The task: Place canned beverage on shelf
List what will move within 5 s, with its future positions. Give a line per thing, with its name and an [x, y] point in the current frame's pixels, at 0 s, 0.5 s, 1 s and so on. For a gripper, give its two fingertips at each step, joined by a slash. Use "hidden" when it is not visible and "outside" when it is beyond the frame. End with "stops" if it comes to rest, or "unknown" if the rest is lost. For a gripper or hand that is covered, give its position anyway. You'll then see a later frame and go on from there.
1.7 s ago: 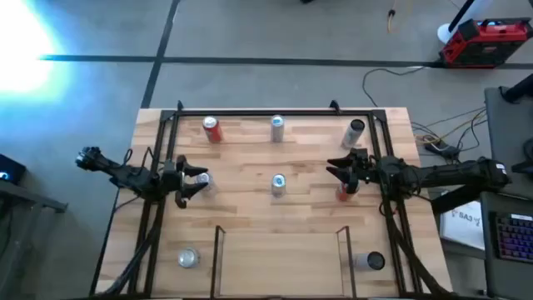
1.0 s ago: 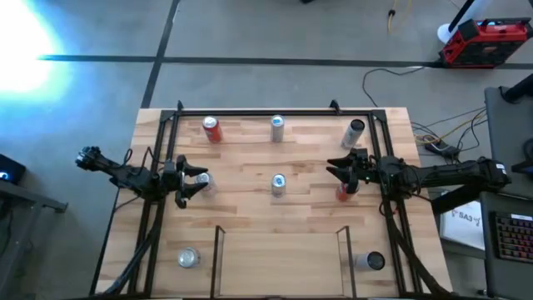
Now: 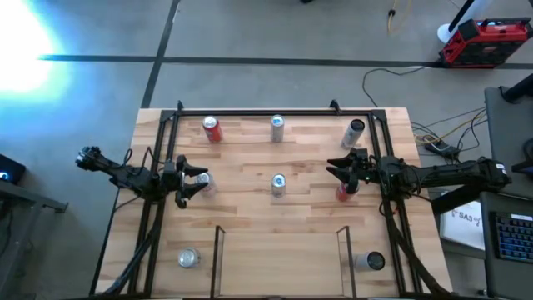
robot's left gripper: [208, 171]/[209, 182] [208, 171]/[209, 182] [208, 171]/[209, 182] [208, 171]/[209, 182] [208, 171]/[209, 182] [208, 171]/[209, 182] [208, 171]/[209, 182] [207, 167]/[209, 179] [201, 154]/[205, 166] [193, 152]/[205, 157] [204, 153]/[219, 155]

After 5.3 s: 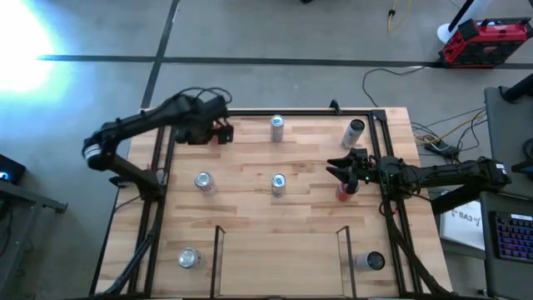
red soda can: [212, 129] [212, 129] [212, 129] [212, 129] [212, 129] [212, 129] [213, 129] [213, 129] [214, 133] [223, 144] [232, 156]
robot's left gripper: [206, 143]/[222, 142] [201, 135]/[218, 133] [199, 128]/[220, 124] [198, 131]/[218, 127] [202, 125]/[221, 124] [203, 125]/[222, 125] [202, 125]/[220, 124] [207, 126]/[220, 125] [204, 125]/[217, 123] [215, 137]/[228, 133] [225, 153]/[239, 147]

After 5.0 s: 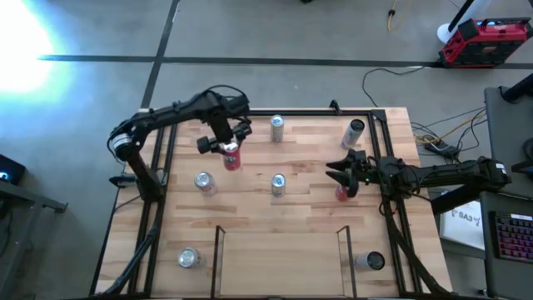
red soda can: [232, 156] [240, 177] [249, 197] [253, 223] [254, 251] [250, 261] [245, 270] [241, 279] [241, 279] hidden hidden
robot's left gripper: [225, 153]/[239, 147] [230, 175]/[245, 170] [238, 199]/[253, 192] [256, 217]/[270, 208] [248, 251]/[261, 239] [235, 269]/[250, 257] [233, 277]/[248, 266] [234, 284]/[249, 273] [231, 285]/[247, 274] [232, 285]/[248, 274] [228, 286]/[252, 271]

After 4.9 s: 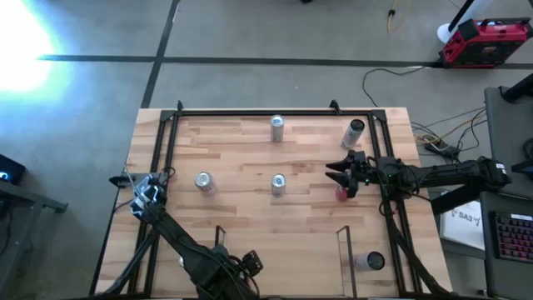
silver soda can: [206, 184] [206, 184] [206, 184] [206, 184] [206, 184] [206, 184] [207, 185] [210, 184] [219, 189] [239, 204] [256, 221]
robot's left gripper: [229, 286]/[251, 271] [216, 275]/[241, 261] [203, 244]/[228, 233] [194, 200]/[217, 189] [196, 182]/[217, 173] [195, 186]/[215, 178] [200, 181]/[215, 178] [200, 182]/[215, 179] [212, 180]/[228, 180] [231, 194]/[248, 195] [253, 218]/[271, 219]

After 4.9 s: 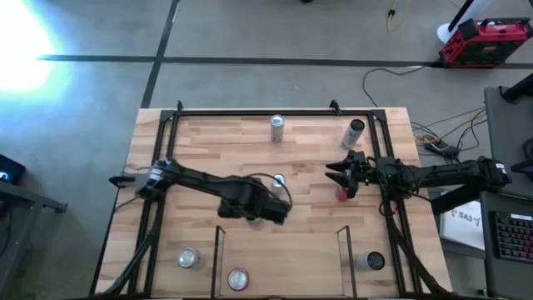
silver soda can: [255, 217] [261, 239] [263, 255] [262, 260] [262, 260] [262, 259] [262, 258] [262, 256] [262, 256] [263, 258] [263, 262]
robot's left gripper: [248, 212]/[266, 213] [256, 236]/[274, 236] [257, 248]/[275, 252] [255, 253]/[273, 258] [257, 253]/[275, 258] [257, 251]/[275, 256] [255, 251]/[276, 255] [250, 256]/[275, 260] [250, 258]/[276, 256] [253, 259]/[272, 257] [256, 264]/[275, 262]

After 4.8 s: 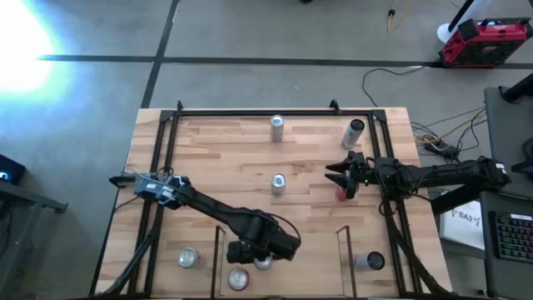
silver soda can: [263, 259] [264, 265] [265, 271] [265, 275] [265, 278] [264, 280] [265, 280] [267, 279] stops
robot's left gripper: [255, 262]/[274, 259] [256, 269]/[275, 268] [257, 275]/[277, 274] [258, 278]/[278, 277] [256, 281]/[276, 279] [255, 283]/[276, 281] [257, 280]/[278, 278] [257, 282]/[280, 279] [258, 275]/[281, 271] [262, 268]/[285, 264] [259, 274]/[282, 270]

